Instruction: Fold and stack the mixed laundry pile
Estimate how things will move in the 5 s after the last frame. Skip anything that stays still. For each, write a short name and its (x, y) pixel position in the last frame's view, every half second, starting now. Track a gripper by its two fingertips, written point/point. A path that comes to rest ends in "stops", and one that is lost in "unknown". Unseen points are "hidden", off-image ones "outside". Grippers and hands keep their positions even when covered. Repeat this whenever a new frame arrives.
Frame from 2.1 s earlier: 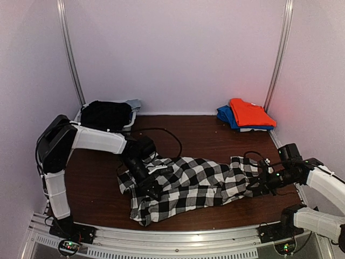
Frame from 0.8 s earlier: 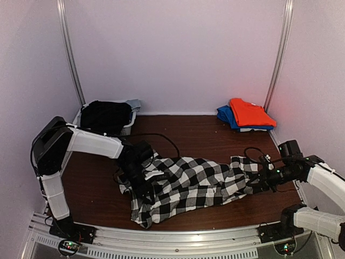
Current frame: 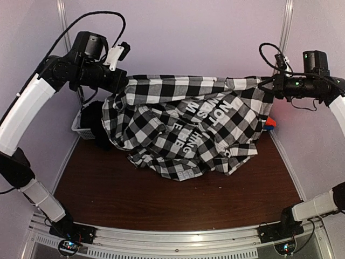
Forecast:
black and white checkered shirt: (189, 123) (204, 135) (202, 161) (198, 173) (198, 173) (198, 173) (198, 173) (198, 173) (198, 173) (198, 173) (200, 166)
left gripper: (126, 84)/(128, 81) (129, 128)/(131, 126) (137, 180)/(142, 177) (154, 207)/(160, 202) (155, 191)/(161, 187) (160, 194)/(165, 190) (162, 195)/(165, 192) (161, 193)/(165, 191) (161, 191)/(165, 189) (162, 190)/(165, 188) (159, 174)/(161, 172)
right gripper: (257, 85)/(258, 87) (262, 99)/(263, 101) (258, 145)/(259, 148) (256, 166)/(256, 169) (256, 165)/(257, 167) (256, 165)/(257, 167) (256, 165)/(257, 167) (256, 165)/(257, 167) (256, 165)/(257, 167) (256, 165)/(256, 167) (257, 154)/(258, 156)

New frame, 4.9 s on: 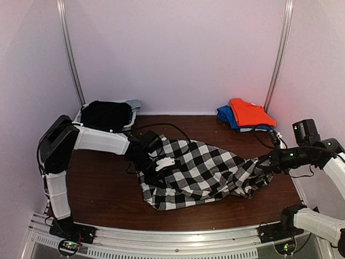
black and white checkered shirt: (198, 173) (205, 138) (202, 108) (196, 119) (202, 122) (212, 113) (208, 148) (205, 166) stops
left gripper: (163, 188)/(165, 187) (143, 114)/(144, 111) (115, 67)/(116, 65) (111, 58)/(112, 55) (130, 70)/(131, 68) (123, 80)/(124, 78) (117, 119)/(121, 113) (136, 156)/(142, 150) (128, 158)/(134, 154) (111, 160)/(117, 156) (106, 161)/(112, 158)
right gripper: (256, 165)/(256, 167) (264, 110)/(264, 112) (280, 61)/(281, 63) (282, 56)/(282, 58) (270, 66)/(271, 68) (275, 87)/(275, 90) (270, 140)/(279, 148) (260, 157)/(271, 167) (208, 160)/(215, 164) (160, 178)/(166, 184) (143, 185)/(148, 189)

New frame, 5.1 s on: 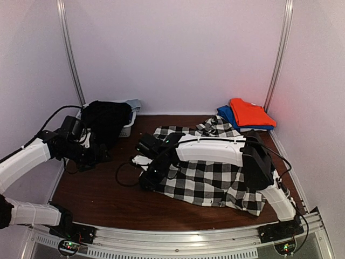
black and white checkered shirt: (205, 166) (206, 166) (209, 169) (198, 173) (196, 174) (194, 171) (190, 166) stops
left gripper: (106, 161)/(112, 158) (105, 163)/(111, 160) (107, 162)/(113, 159) (102, 160)/(108, 155) (130, 167)/(138, 163) (132, 185)/(139, 183) (132, 182)/(139, 180) (133, 168)/(142, 164) (129, 163)/(136, 160) (132, 164)/(141, 161) (135, 170)/(144, 167)
right gripper: (141, 186)/(147, 189) (142, 173)/(146, 175) (178, 135)/(180, 138) (123, 173)/(131, 181) (204, 170)/(212, 174) (221, 169)/(226, 171) (221, 140)/(230, 148) (244, 139)/(253, 144) (239, 142)/(242, 144) (225, 143)/(232, 147) (214, 149)/(225, 154)

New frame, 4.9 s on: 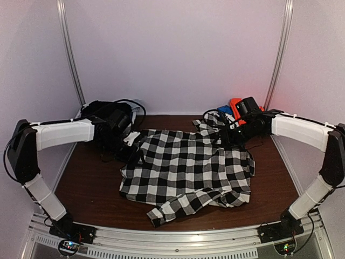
black and white checkered shirt: (190, 169) (190, 169) (190, 172) (190, 172) (189, 174) (186, 185) (187, 191) (187, 191) (187, 191) (188, 191) (195, 182)
left gripper: (135, 166)/(144, 162) (136, 196)/(142, 193) (135, 200)/(141, 198) (139, 170)/(146, 168) (137, 183)/(142, 181) (129, 202)/(134, 199) (124, 202)/(129, 200) (129, 179)/(136, 177) (135, 155)/(142, 154) (136, 149)/(143, 148) (139, 156)/(143, 154)
right gripper: (212, 144)/(224, 149) (223, 175)/(229, 177) (235, 167)/(243, 170) (254, 151)/(262, 155) (251, 160)/(253, 162) (255, 165)/(258, 168) (261, 176)/(263, 179) (246, 164)/(249, 166) (230, 151)/(234, 153) (223, 144)/(227, 147) (227, 135)/(230, 137)

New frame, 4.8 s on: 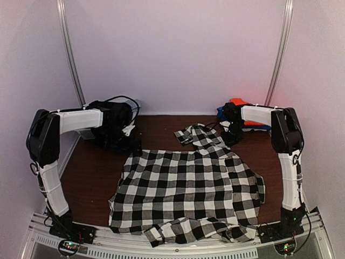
black and white checkered shirt: (188, 190) (203, 172) (200, 175) (184, 187) (183, 185) (184, 185) (185, 186) (187, 190) stops
left gripper: (135, 156)/(141, 155) (142, 155)/(147, 154) (155, 175)/(159, 173) (133, 192)/(138, 190) (134, 191)/(139, 189) (136, 181)/(142, 180) (137, 174)/(144, 173) (137, 172)/(143, 170) (129, 142)/(136, 140) (132, 150)/(137, 150) (133, 151)/(136, 151)
right gripper: (224, 144)/(227, 146) (231, 124)/(234, 126) (229, 134)/(233, 135) (224, 142)/(228, 143) (217, 127)/(221, 129) (221, 147)/(226, 149) (224, 164)/(231, 166) (224, 160)/(232, 162) (226, 139)/(234, 145) (223, 142)/(230, 147) (224, 138)/(226, 141)

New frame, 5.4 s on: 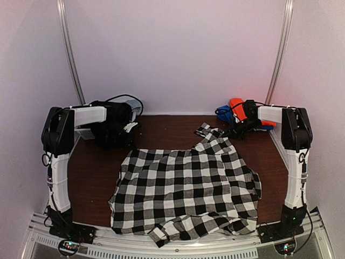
black and white checkered shirt: (187, 189) (188, 181) (187, 185) (188, 189) (190, 187) (192, 183) (192, 183) (193, 183) (193, 180) stops
left gripper: (133, 150)/(135, 149) (130, 139)/(133, 138) (127, 145)/(130, 143) (129, 163)/(132, 161) (129, 171)/(133, 169) (132, 157)/(138, 154) (134, 135)/(142, 129) (133, 126)/(142, 119) (138, 122)/(147, 115) (145, 122)/(156, 115) (163, 133)/(175, 126)
right gripper: (223, 135)/(225, 137) (231, 128)/(233, 131) (233, 137)/(236, 139) (233, 155)/(235, 157) (232, 162)/(236, 165) (231, 144)/(239, 148) (223, 122)/(231, 126) (214, 125)/(220, 127) (212, 114)/(215, 116) (210, 106)/(212, 108) (209, 116)/(210, 118)

